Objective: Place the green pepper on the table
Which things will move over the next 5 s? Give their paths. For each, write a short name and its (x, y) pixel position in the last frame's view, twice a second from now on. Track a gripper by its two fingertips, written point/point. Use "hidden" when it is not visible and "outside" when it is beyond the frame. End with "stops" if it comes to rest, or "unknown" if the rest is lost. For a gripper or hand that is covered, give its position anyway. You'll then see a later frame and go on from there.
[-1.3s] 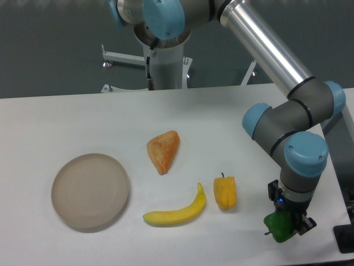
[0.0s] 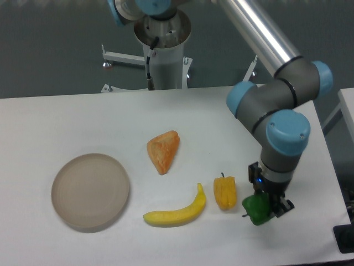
green bell pepper: (258, 209) (248, 176) (246, 157) (243, 142) (238, 139) stops
gripper: (269, 212)/(260, 200) (258, 179)/(250, 167) (259, 149)/(252, 138) (250, 144)/(243, 133) (245, 142)/(238, 132) (242, 140)/(236, 130) (243, 143)/(236, 134) (243, 145)/(235, 133) (252, 149)/(237, 127) (266, 155)/(247, 133) (277, 169)/(257, 145)

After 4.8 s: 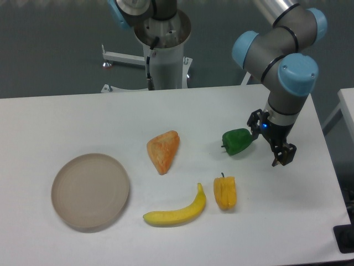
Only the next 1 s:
gripper: (275, 164)/(255, 141) (278, 175)/(256, 151) (279, 176)/(257, 152)

